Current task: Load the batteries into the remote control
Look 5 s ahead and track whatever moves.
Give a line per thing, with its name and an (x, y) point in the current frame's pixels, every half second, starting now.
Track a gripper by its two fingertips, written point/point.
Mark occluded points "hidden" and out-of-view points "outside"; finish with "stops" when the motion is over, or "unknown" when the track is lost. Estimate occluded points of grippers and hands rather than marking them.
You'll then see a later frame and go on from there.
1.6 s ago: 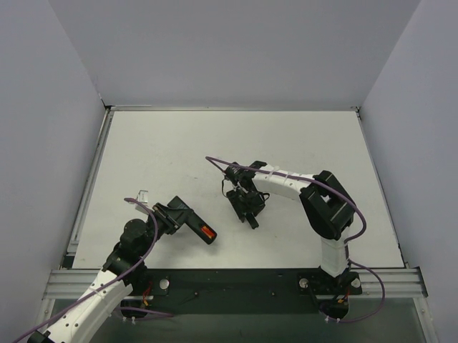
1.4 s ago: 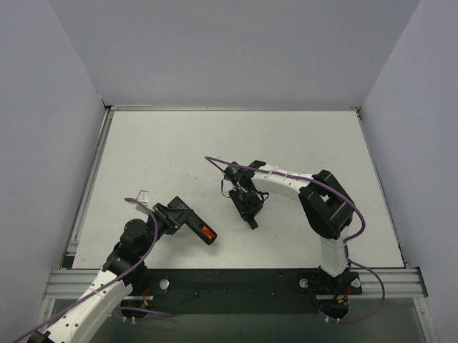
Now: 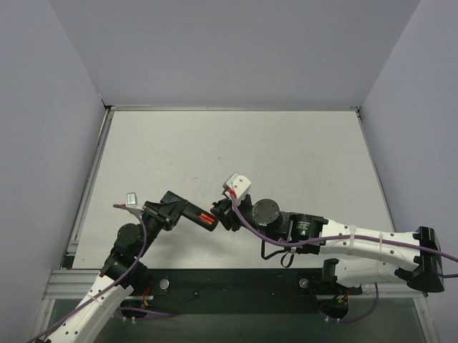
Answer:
robot's right gripper: (212, 209)/(216, 205) (207, 212)/(211, 208) (206, 214)/(210, 210) (205, 216)/(208, 211) (204, 216)/(208, 211) (207, 215)/(210, 211) (204, 216)/(207, 211) (209, 210)/(213, 205) (206, 211)/(210, 207) (204, 214)/(207, 209) (203, 213)/(206, 208)

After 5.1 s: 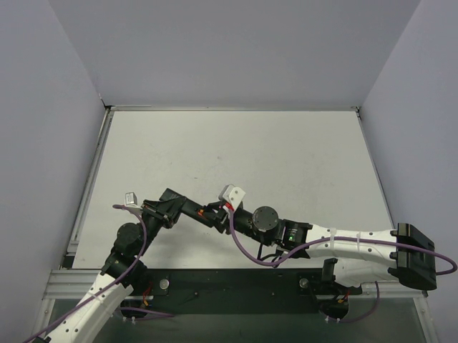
robot's right gripper: (203, 212)/(206, 208) (203, 212)/(206, 207) (203, 211)/(206, 206) (203, 210)/(206, 206) (204, 211)/(207, 206) (201, 213)/(204, 209) (199, 217)/(204, 210) (200, 222)/(209, 207) (203, 202)/(217, 192) (197, 205)/(208, 202) (199, 207)/(205, 207)

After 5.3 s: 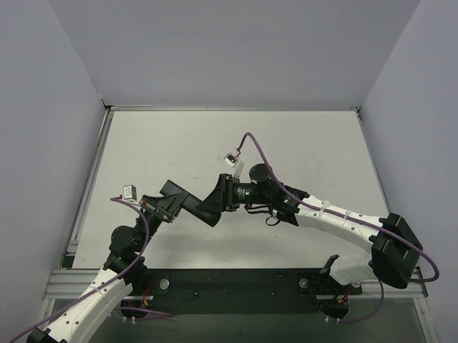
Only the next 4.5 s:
black remote control: (190, 203) (191, 204) (193, 206) (190, 205) (181, 199) (169, 197) (177, 201) stops
robot's left gripper: (187, 193)/(186, 191) (188, 193)/(187, 192) (190, 195)/(190, 194) (192, 198)/(195, 197) (177, 188)/(182, 188) (165, 186)/(170, 188) (173, 190)/(184, 195) (177, 181)/(197, 187) (135, 175)/(162, 169) (115, 187)/(141, 181)
robot's right gripper: (199, 208)/(203, 208) (201, 209)/(203, 209) (203, 210)/(210, 208) (245, 183)/(265, 176) (288, 190)/(314, 187) (303, 195)/(331, 194) (307, 197)/(336, 196) (317, 196)/(347, 197) (337, 196)/(368, 201) (338, 197)/(367, 202)

